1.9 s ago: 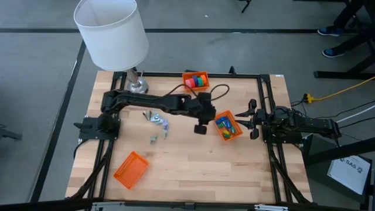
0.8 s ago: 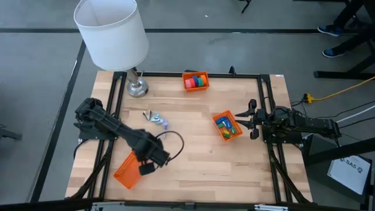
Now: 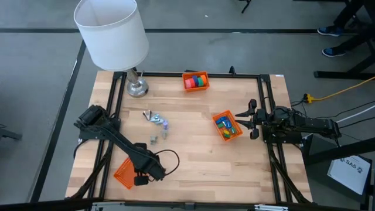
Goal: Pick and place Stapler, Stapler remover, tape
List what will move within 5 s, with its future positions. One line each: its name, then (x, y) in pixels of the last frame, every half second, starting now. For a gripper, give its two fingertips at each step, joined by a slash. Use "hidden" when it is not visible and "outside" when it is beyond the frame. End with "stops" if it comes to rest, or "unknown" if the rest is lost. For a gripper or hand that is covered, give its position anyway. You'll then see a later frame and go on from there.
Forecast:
orange plastic basket: (131, 170) (148, 168) (172, 159) (184, 153) stops
robot's left gripper: (139, 166)/(139, 166) (160, 162)/(160, 162) (187, 152)/(187, 152) (200, 137)/(200, 138) (198, 133)/(198, 136) (172, 127)/(174, 130) (162, 131)/(167, 135) (159, 129)/(165, 132) (154, 133)/(160, 137) (152, 136)/(158, 140) (152, 141)/(157, 145)

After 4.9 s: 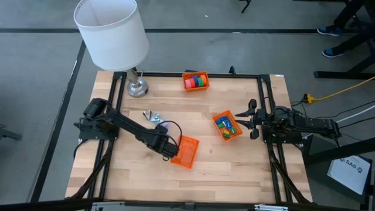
robot's left gripper: (152, 140)/(158, 144) (150, 143)/(155, 147) (150, 143)/(155, 147) (151, 145)/(155, 150) (149, 132)/(154, 137) (157, 133)/(161, 138) (153, 133)/(156, 139) (152, 138)/(154, 141) (153, 133)/(155, 136) (179, 135)/(180, 138) (186, 145)/(186, 148)

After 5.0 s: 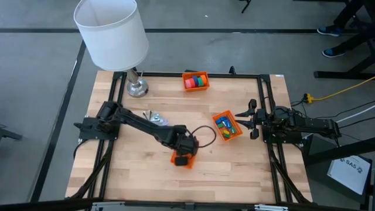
robot's left gripper: (186, 145)/(186, 148) (183, 142)/(184, 148) (176, 135)/(177, 142) (161, 119)/(165, 125) (143, 113)/(149, 115) (142, 116)/(148, 117) (140, 113)/(145, 113) (142, 113)/(145, 113) (142, 114)/(144, 114) (144, 112)/(144, 112) (147, 111)/(147, 111)

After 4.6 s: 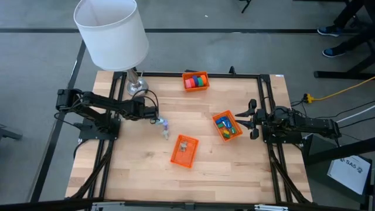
grey mini stapler: hidden hidden hidden (191, 142) (191, 155) hidden (182, 154) stops
robot's left gripper: (144, 111)/(144, 111) (149, 112)/(149, 112) (168, 108)/(168, 108) (189, 136)/(189, 136) (192, 153)/(192, 153) (193, 148)/(193, 149) (192, 138)/(193, 141) (177, 125)/(178, 129) (170, 120)/(172, 124) (154, 124)/(156, 130) (148, 123)/(151, 129)

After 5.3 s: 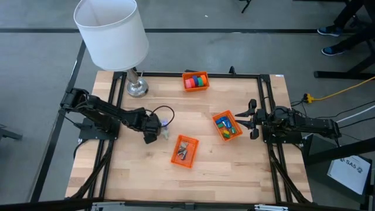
light blue staple remover: (162, 123) (163, 123) (163, 124) (163, 122) (168, 110) (171, 114) (178, 118) stops
robot's left gripper: (148, 123)/(151, 129) (152, 117)/(155, 126) (157, 116)/(159, 124) (157, 116)/(158, 120) (164, 106)/(164, 110) (166, 107)/(166, 113) (165, 103)/(167, 112) (159, 104)/(159, 112) (159, 108)/(157, 113) (157, 105)/(157, 107) (155, 104)/(154, 107)

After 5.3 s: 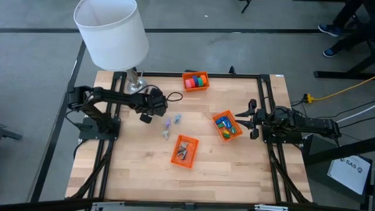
light blue mini stapler: hidden hidden hidden hidden (173, 106) (176, 108) (182, 113) (187, 124) (191, 145) (188, 155) (188, 153)
robot's left gripper: (156, 104)/(154, 108) (155, 106)/(155, 107) (159, 106)/(159, 107) (164, 103)/(164, 103) (169, 107)/(169, 107) (172, 112)/(172, 112) (180, 116)/(180, 117) (183, 126)/(183, 126) (187, 147)/(187, 147) (185, 157)/(185, 157) (185, 144)/(184, 148)

